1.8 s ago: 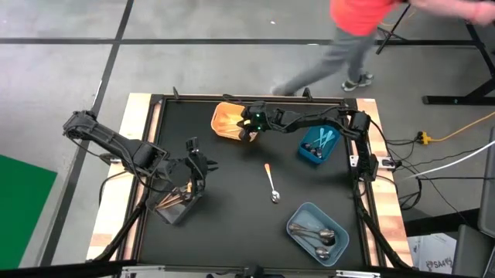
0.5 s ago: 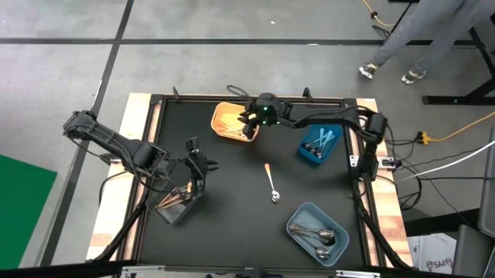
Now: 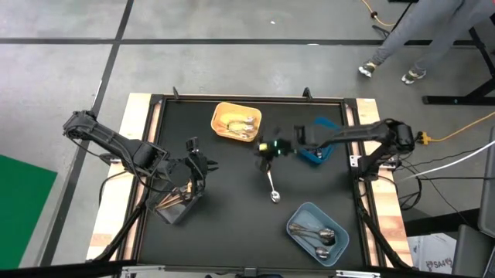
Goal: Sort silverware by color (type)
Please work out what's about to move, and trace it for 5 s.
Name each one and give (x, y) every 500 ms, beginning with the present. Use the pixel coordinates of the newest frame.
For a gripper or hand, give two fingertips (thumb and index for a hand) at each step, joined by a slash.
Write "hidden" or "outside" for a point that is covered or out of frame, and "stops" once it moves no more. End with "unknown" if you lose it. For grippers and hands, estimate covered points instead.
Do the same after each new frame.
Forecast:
orange-handled spoon: (271, 184) (271, 184) (271, 184) (271, 184) (271, 184) (271, 184) (271, 184) (268, 182) (264, 180) (248, 163) (235, 129)
left gripper: (218, 163)/(218, 168) (218, 163)/(218, 168) (218, 163)/(218, 168) (218, 163)/(218, 168) (218, 163)/(218, 168) (218, 163)/(218, 168) (216, 161)/(216, 167) (202, 150)/(202, 156) (189, 145)/(189, 150) (188, 146)/(188, 151) (191, 150)/(191, 154)
right gripper: (256, 154)/(258, 145) (263, 182)/(268, 175) (264, 185)/(271, 179) (266, 187)/(274, 182) (267, 188)/(275, 184) (268, 187)/(275, 185) (270, 186)/(273, 184) (268, 184)/(271, 182) (263, 181)/(266, 179) (249, 165)/(250, 163) (241, 131)/(242, 128)
passerby's hand: outside outside outside outside outside outside outside (185, 36)/(190, 40) (55, 36)/(55, 42) outside outside

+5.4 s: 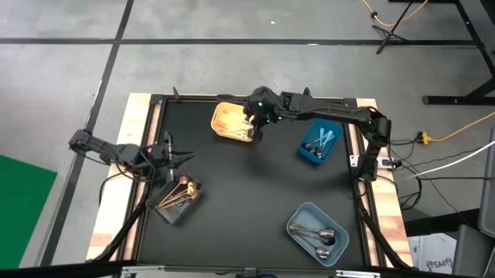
right gripper: (243, 123)/(244, 120) (236, 123)/(237, 120) (235, 127)/(236, 124) (236, 129)/(237, 126) (237, 129)/(237, 126) (237, 130)/(237, 124) (237, 129)/(238, 123) (245, 125)/(246, 118) (270, 122)/(271, 114) (292, 123)/(295, 115) (306, 144)/(309, 137)

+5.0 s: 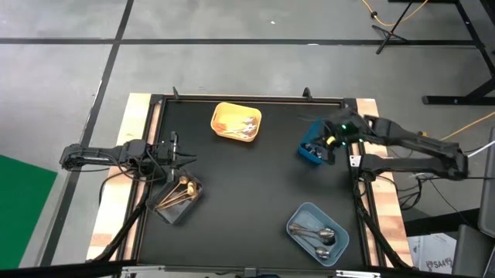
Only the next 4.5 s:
right gripper: (306, 144)/(309, 137) (319, 142)/(321, 139) (317, 144)/(319, 140) (310, 149)/(312, 145) (309, 153)/(310, 149) (307, 158)/(309, 154) stops

